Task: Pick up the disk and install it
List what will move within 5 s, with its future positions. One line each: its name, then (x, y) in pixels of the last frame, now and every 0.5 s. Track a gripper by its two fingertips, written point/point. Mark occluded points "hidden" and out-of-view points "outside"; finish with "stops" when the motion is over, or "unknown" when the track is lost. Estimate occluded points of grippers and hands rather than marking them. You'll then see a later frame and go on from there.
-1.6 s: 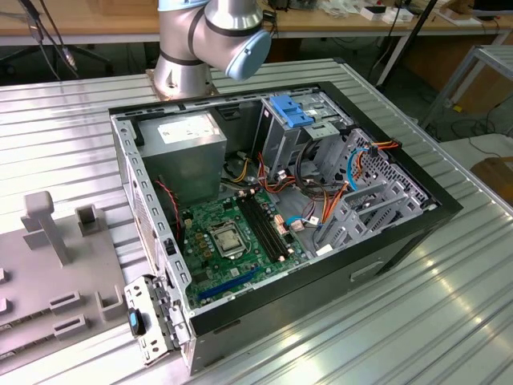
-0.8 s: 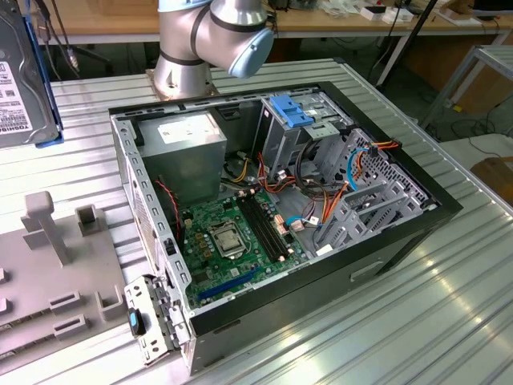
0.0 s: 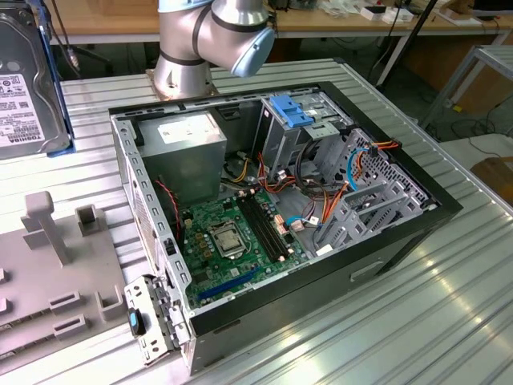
hard disk in blue caddy: (8, 84) (29, 82) (50, 80) (75, 78) (112, 77) (150, 75) (187, 73) (204, 75) (218, 77) (236, 79) (243, 85)
gripper: outside outside outside (31, 36)/(35, 52) (74, 36)/(80, 52) (124, 35)/(132, 50) (166, 35)/(176, 49) (181, 39)/(190, 53) (199, 43)/(208, 56) (216, 44)/(225, 58) (223, 51)/(233, 64)

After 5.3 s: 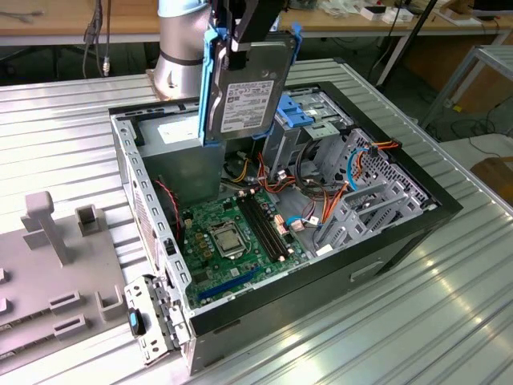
hard disk in blue caddy: (248, 88) (254, 92) (261, 96) (266, 100) (269, 102) (273, 104) (276, 106) (281, 111) (289, 120) (300, 121) (309, 120)
gripper: (228, 55)/(238, 68) (234, 59)/(243, 72) (242, 65)/(252, 79) (255, 73)/(265, 87) (260, 76)/(271, 90) (261, 76)/(272, 90) (261, 76)/(272, 90) (264, 80)/(275, 94) (272, 88)/(284, 103) (291, 90)/(303, 104) (297, 89)/(309, 104)

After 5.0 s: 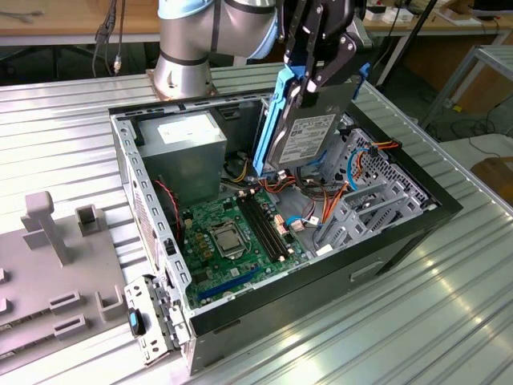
hard disk in blue caddy: (309, 120) (321, 121) (330, 126) (337, 132) (339, 132) (343, 132) (348, 131) (352, 130) (357, 131) (364, 139) (372, 142)
gripper: (297, 89)/(309, 104) (309, 90)/(322, 105) (319, 99)/(332, 114) (327, 102)/(340, 117) (327, 102)/(341, 117) (327, 102)/(341, 117) (336, 101)/(350, 116) (345, 99)/(358, 114) (347, 101)/(361, 116) (356, 109)/(370, 125) (366, 111)/(381, 127)

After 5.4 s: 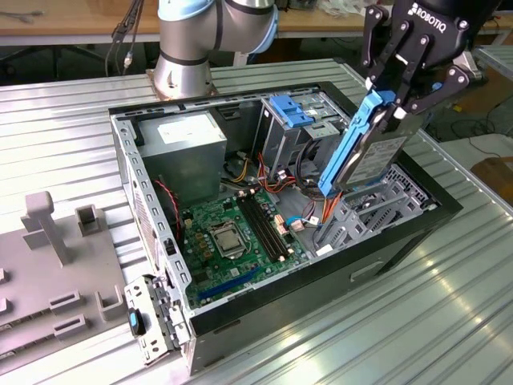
hard disk in blue caddy: (379, 143) (394, 142) (403, 144) (405, 150) (407, 155) (406, 157) (406, 160) (406, 162) (404, 164) (402, 167) (400, 170)
gripper: (375, 112)/(390, 127) (389, 112)/(404, 127) (399, 117)/(414, 131) (400, 120)/(415, 135) (402, 126)/(417, 141) (402, 130)/(417, 144) (402, 132)/(417, 147) (400, 134)/(416, 148) (399, 135)/(414, 150) (397, 138)/(412, 153) (395, 142)/(409, 157)

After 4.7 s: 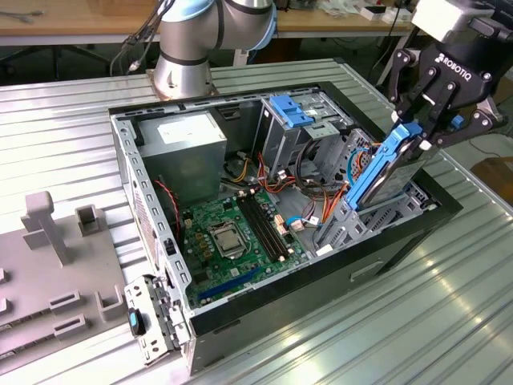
hard disk in blue caddy: (402, 168) (399, 172) (397, 175) (394, 178) (392, 181) (384, 191) (362, 215) (358, 220) stops
gripper: (396, 140)/(411, 155) (394, 144)/(408, 159) (391, 148)/(405, 162) (389, 151)/(403, 166) (387, 154)/(401, 168) (387, 154)/(401, 168) (386, 151)/(403, 170) (384, 149)/(405, 171) (392, 146)/(413, 167) (397, 145)/(414, 163) (405, 155)/(405, 155)

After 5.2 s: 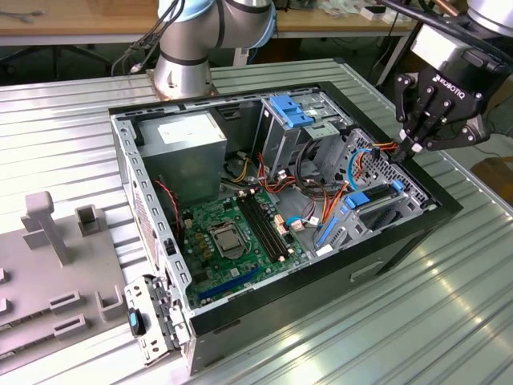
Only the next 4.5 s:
gripper: (404, 155)/(405, 155) (404, 155)/(405, 155) (404, 155)/(405, 156) (405, 155)/(405, 156) (411, 150)/(411, 151) (405, 148)/(405, 149) (399, 142)/(399, 142) (396, 142)/(397, 142) (394, 144)/(395, 144) (395, 140)/(396, 140)

